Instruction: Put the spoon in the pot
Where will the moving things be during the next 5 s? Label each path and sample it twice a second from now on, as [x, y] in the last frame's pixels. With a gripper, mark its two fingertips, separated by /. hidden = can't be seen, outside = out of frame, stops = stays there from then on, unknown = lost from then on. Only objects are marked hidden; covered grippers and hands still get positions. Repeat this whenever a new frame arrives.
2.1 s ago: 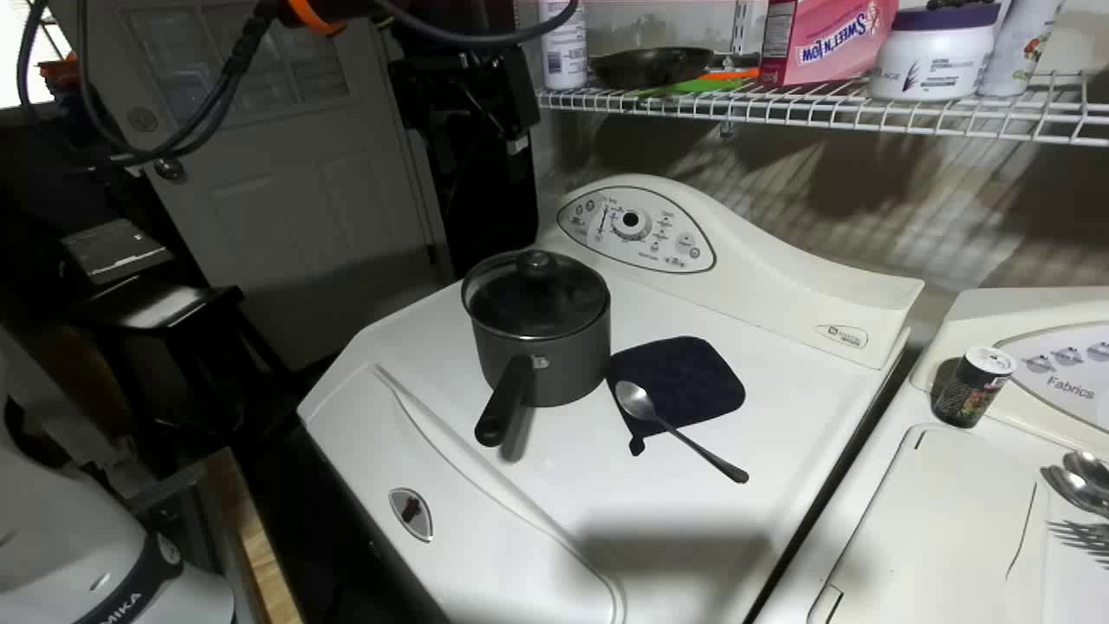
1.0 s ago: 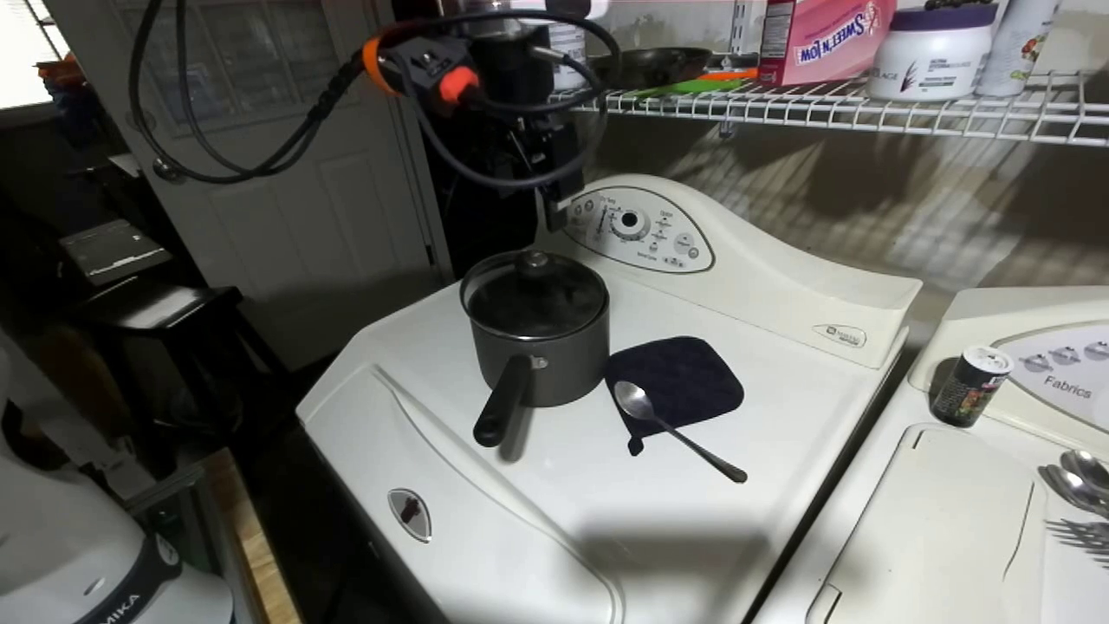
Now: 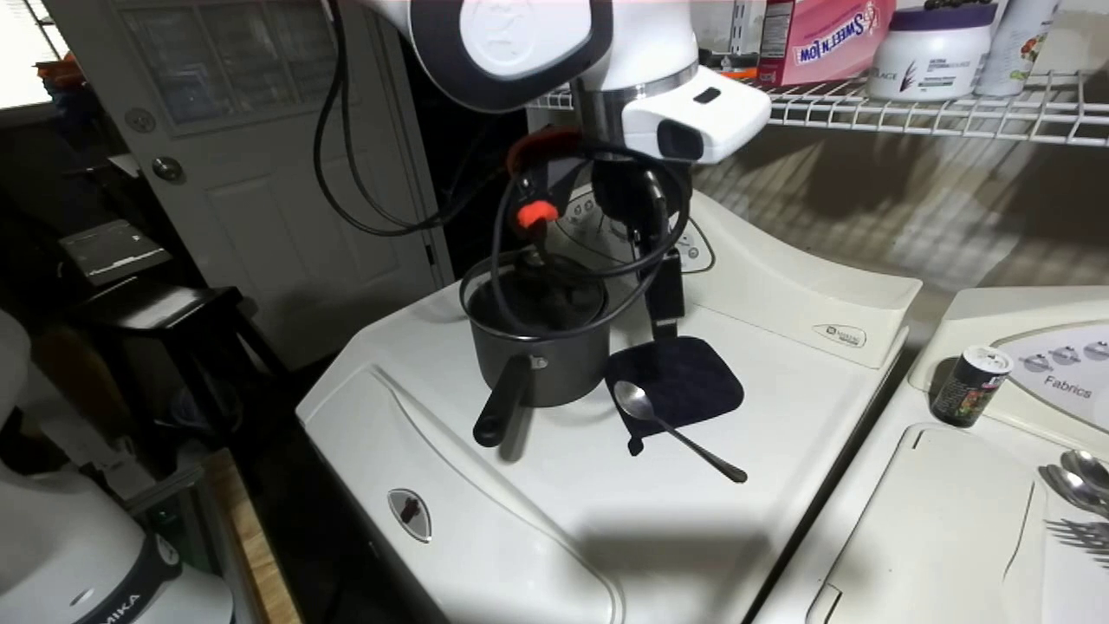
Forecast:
gripper: [666, 334]/[652, 280] [672, 403]/[667, 344] [671, 406]/[667, 347] [658, 423]/[661, 363] [657, 437]/[664, 378] [661, 457]/[670, 398] [678, 451]/[683, 410] [680, 454]/[685, 409] [682, 451]/[685, 423] [684, 457]/[688, 428] [679, 458]/[683, 432]

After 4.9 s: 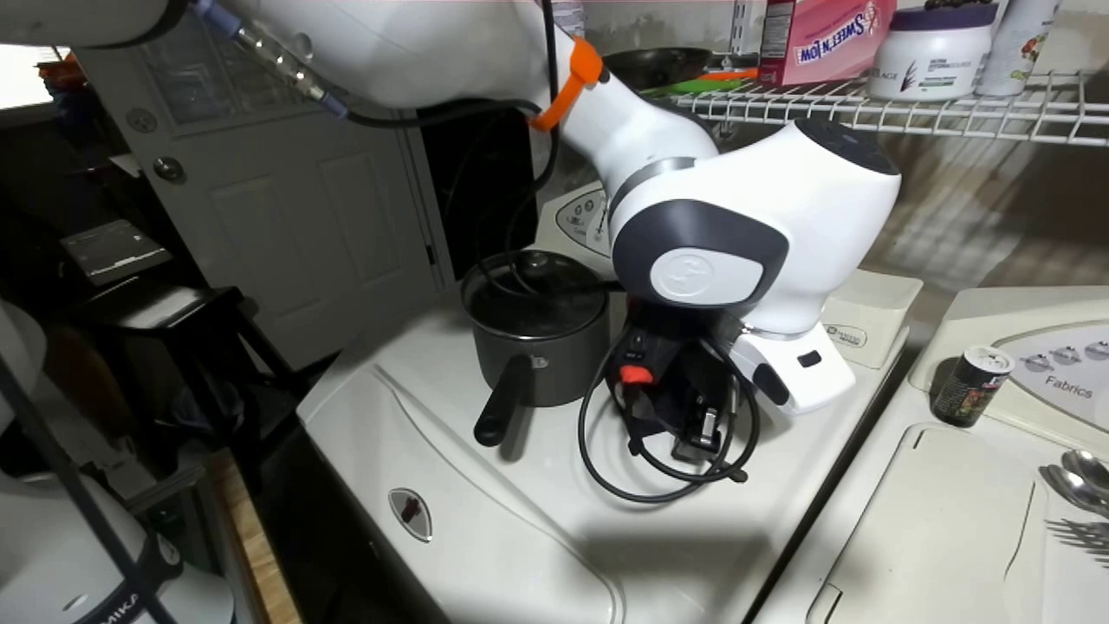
metal spoon: [674, 430] [674, 430] [675, 431] [681, 420] [697, 384] [713, 348] [713, 319] [714, 312] [730, 316] [698, 309] [647, 254]
gripper: [680, 458]/[684, 431] [679, 451]/[682, 435] [681, 444]/[683, 438] [683, 443]/[684, 438] [696, 417]/[697, 413] [728, 361]/[729, 356] [718, 324]/[717, 320] [706, 310]/[705, 306] [742, 318]/[741, 313] [707, 318]/[706, 313] [651, 243]/[650, 239]

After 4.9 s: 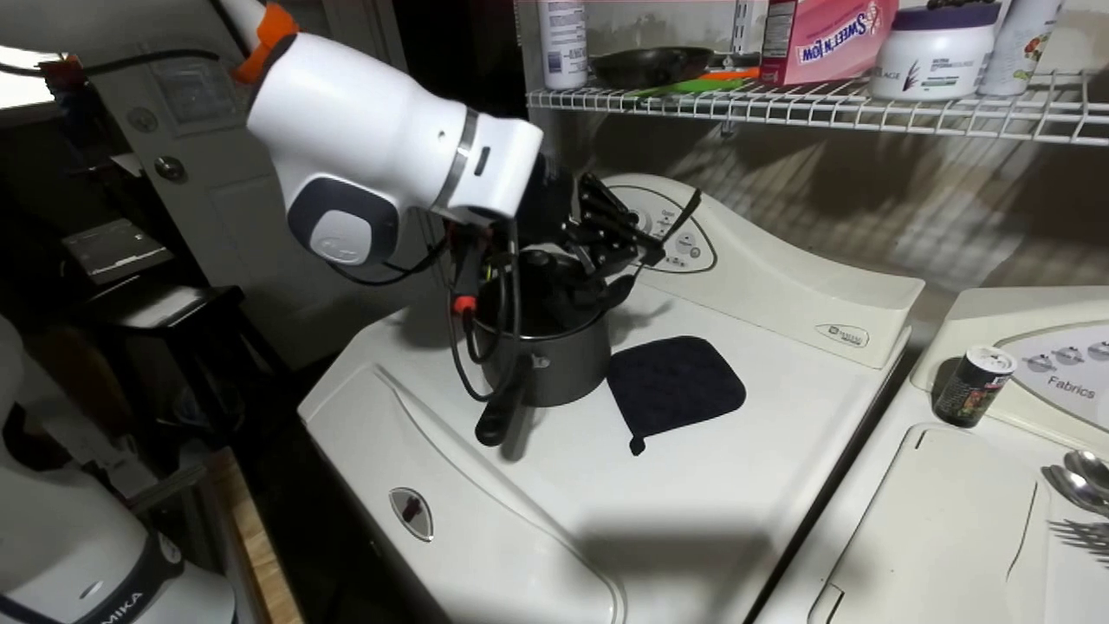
metal spoon: [650, 257] [629, 235] [608, 213] [593, 200] [601, 220] [614, 235] [625, 237] stops
gripper: [657, 258]/[656, 253] [615, 210]/[614, 205] [612, 215]/[611, 211] [599, 183]/[598, 179] [606, 227]/[606, 223] [623, 234]/[622, 231] [632, 234]/[631, 231] stops

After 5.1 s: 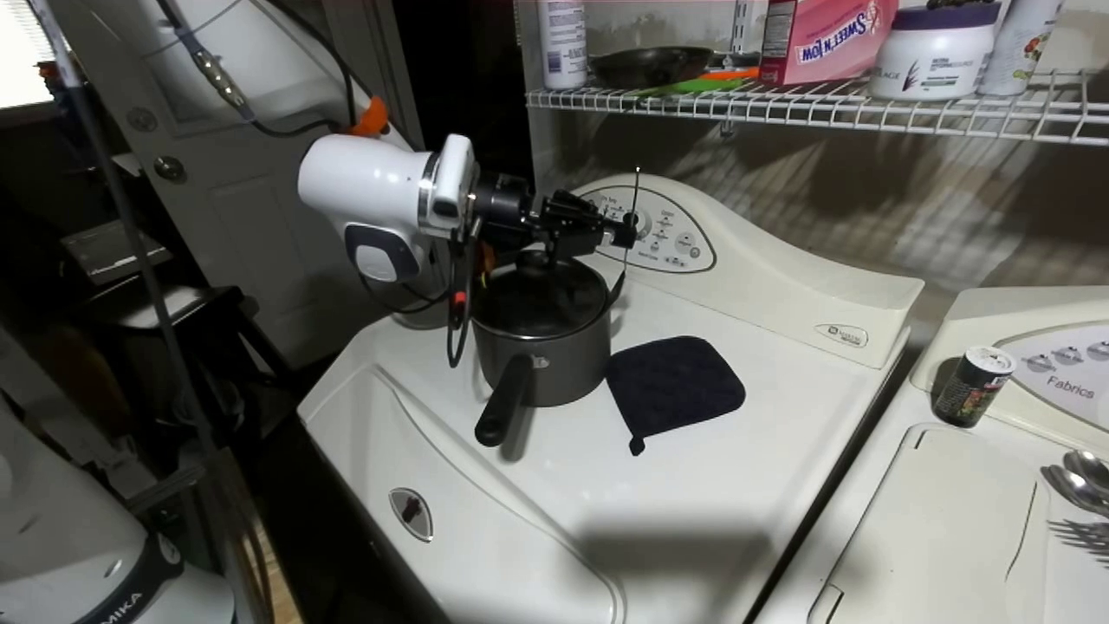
metal spoon: [626, 241] [622, 246] [620, 248] [620, 251] [620, 255] [623, 260] [626, 265] [631, 273] [635, 281] stops
dark blue pot holder: [674, 387] [674, 387] [674, 387] [676, 387] [678, 388] [682, 389] [687, 391] [691, 393] stops
gripper: [632, 236]/[631, 233] [628, 240]/[627, 237] [627, 240]/[626, 238] [627, 246]/[626, 243] [628, 249]/[627, 246] [629, 252]/[629, 250] [632, 260]/[631, 258] [636, 267]/[636, 265] [640, 279]/[639, 277] stops

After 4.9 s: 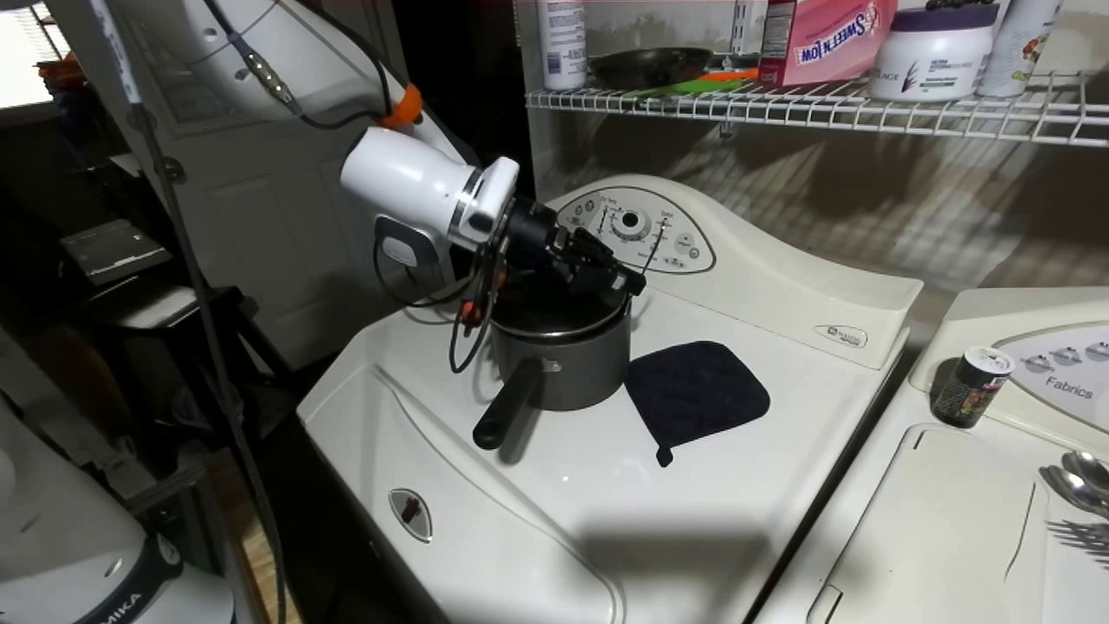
gripper: [641, 285]/[640, 282] [641, 288]/[640, 286] [641, 292]/[640, 285] [641, 292]/[640, 285] [641, 292]/[640, 285] [642, 293]/[641, 285] [643, 295]/[642, 283] [643, 299]/[639, 269] [641, 296]/[638, 263] [641, 262]/[637, 228] [601, 265]/[598, 230]

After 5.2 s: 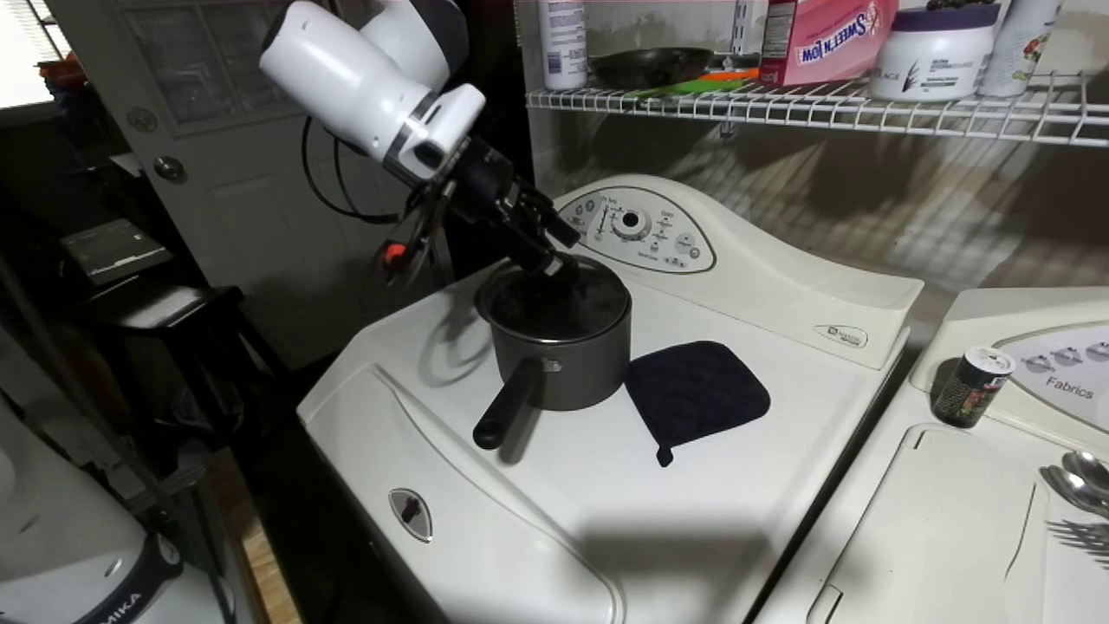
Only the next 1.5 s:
gripper: [577, 276]/[576, 242] [546, 257]/[544, 225] [551, 198]/[548, 170] [557, 189]/[553, 161]

